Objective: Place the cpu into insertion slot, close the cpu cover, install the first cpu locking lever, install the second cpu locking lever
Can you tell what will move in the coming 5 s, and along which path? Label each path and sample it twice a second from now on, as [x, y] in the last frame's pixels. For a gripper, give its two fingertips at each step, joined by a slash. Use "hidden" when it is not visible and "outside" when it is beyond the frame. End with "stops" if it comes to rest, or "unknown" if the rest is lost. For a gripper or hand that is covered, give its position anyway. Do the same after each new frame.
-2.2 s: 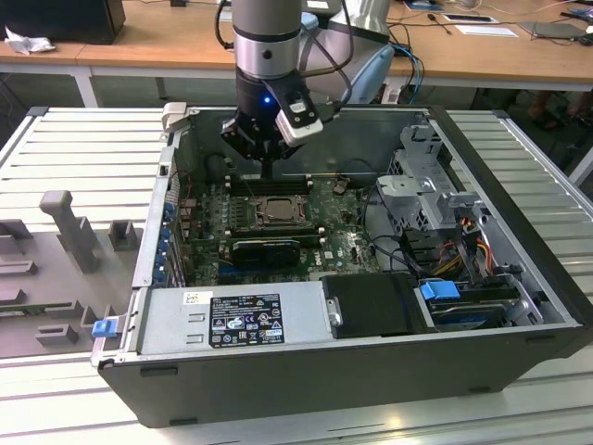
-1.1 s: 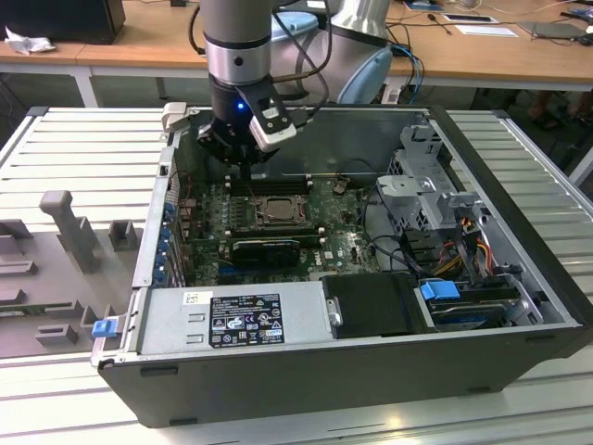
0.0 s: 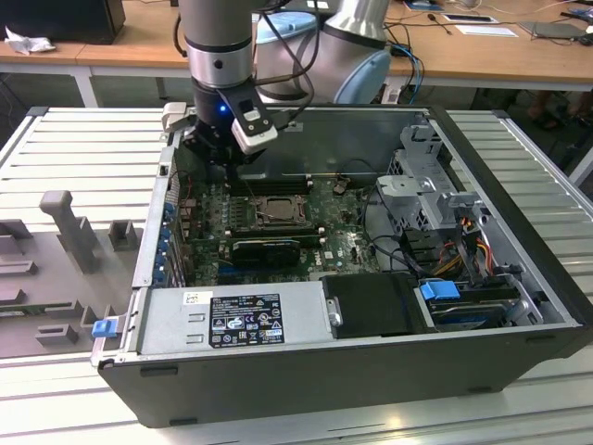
first metal CPU locking lever: [248, 187] [248, 187] [248, 187] [251, 186] [265, 187] [275, 188] stops
gripper: [233, 183]/[232, 183] [231, 180]/[231, 180] [231, 177]/[230, 177] [234, 177]/[234, 177] [251, 176]/[250, 176] [269, 177]/[268, 177] [272, 176]/[271, 176] [274, 181]/[273, 181] [278, 183]/[278, 183] stops

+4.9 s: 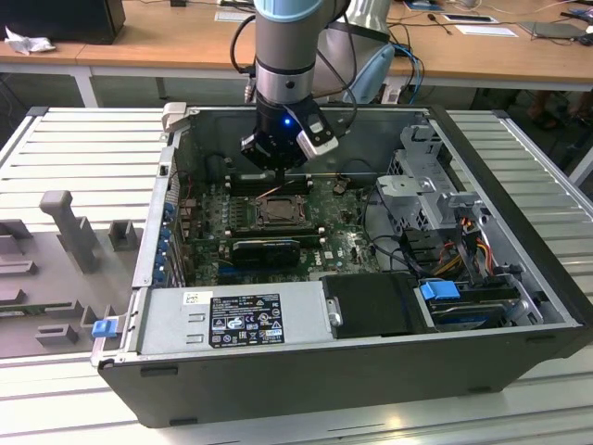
gripper: [279, 185]/[279, 185] [279, 185]/[279, 185] [279, 184]/[279, 184] [279, 183]/[279, 183] [280, 183]/[279, 183] [283, 184]/[282, 184] [285, 186]/[285, 186] [286, 188]/[286, 188] [287, 191]/[286, 191] stops

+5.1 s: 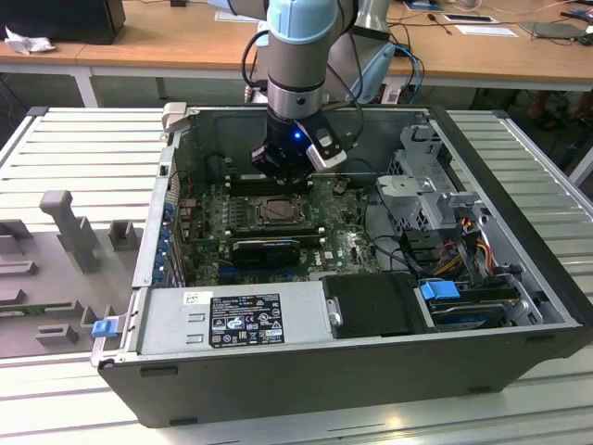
gripper: [287, 193]/[287, 193] [287, 194]/[287, 194] [287, 196]/[287, 196] [287, 194]/[287, 194] [287, 188]/[287, 188] [288, 190]/[287, 190] [288, 190]/[287, 190] [289, 183]/[288, 183] [289, 178]/[289, 178] [289, 181]/[289, 181] [290, 185]/[290, 186]

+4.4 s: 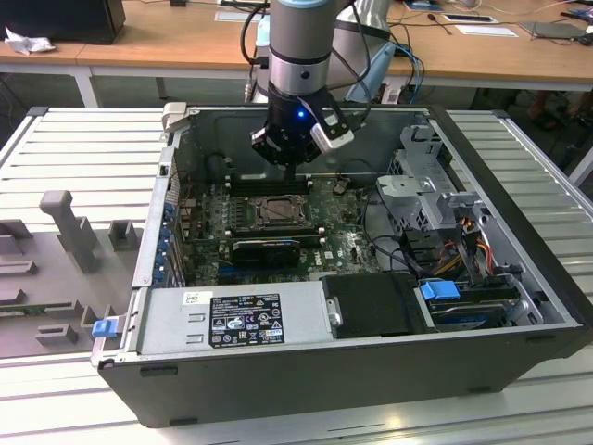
gripper: [289, 180]/[289, 180] [290, 184]/[289, 184] [290, 191]/[290, 191] [291, 199]/[290, 199] [292, 210]/[292, 210] [289, 216]/[289, 216] [276, 217]/[275, 217] [269, 219]/[269, 219] [267, 225]/[267, 225] [265, 225]/[264, 225] [260, 224]/[259, 224]

